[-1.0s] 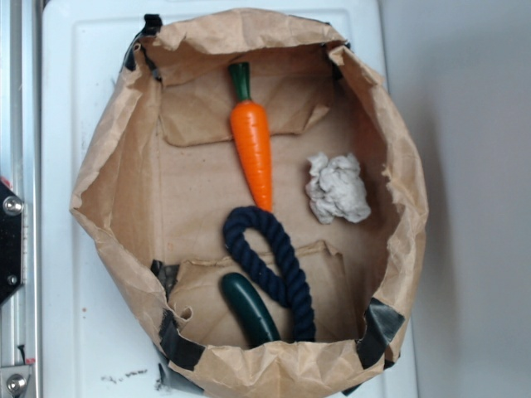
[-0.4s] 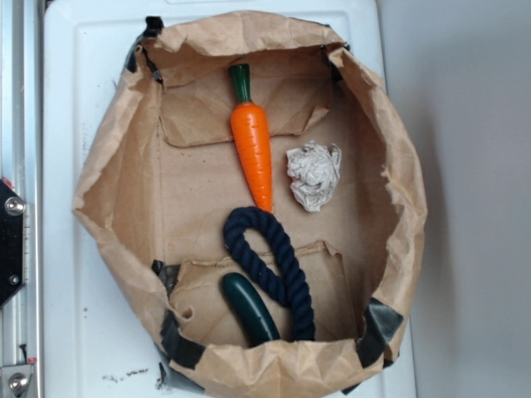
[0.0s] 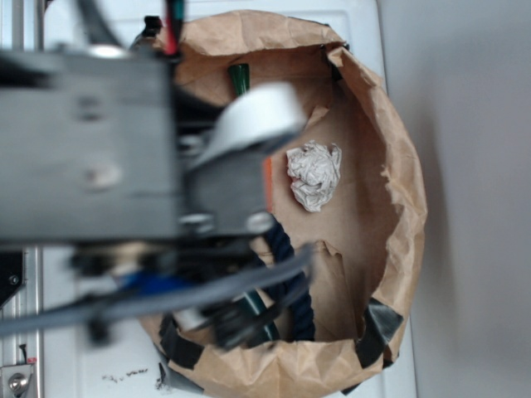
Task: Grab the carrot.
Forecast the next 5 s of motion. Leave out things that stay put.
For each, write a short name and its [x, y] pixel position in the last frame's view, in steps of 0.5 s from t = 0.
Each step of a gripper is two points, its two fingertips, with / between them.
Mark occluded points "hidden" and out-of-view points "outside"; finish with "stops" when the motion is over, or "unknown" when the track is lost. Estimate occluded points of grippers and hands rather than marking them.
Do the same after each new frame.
orange toy carrot: [252, 139] hidden [252, 139] [252, 139] [252, 139] [252, 139] [256, 138] [264, 133] [247, 148] [247, 146] [248, 142]
crumpled white paper ball: [314, 176] hidden [314, 176] [314, 176] [314, 176] [332, 155] [340, 148] [340, 146] [335, 172] [334, 172] [333, 163]
black robot gripper: [123, 278]/[170, 310] [222, 194]/[273, 225] [229, 144]/[284, 171] [229, 144]/[284, 171] [206, 169]/[259, 190] [223, 155]/[278, 162] [243, 141]/[296, 144] [246, 130]/[293, 132] [217, 152]/[271, 160] [222, 145]/[274, 153] [227, 140]/[270, 144]

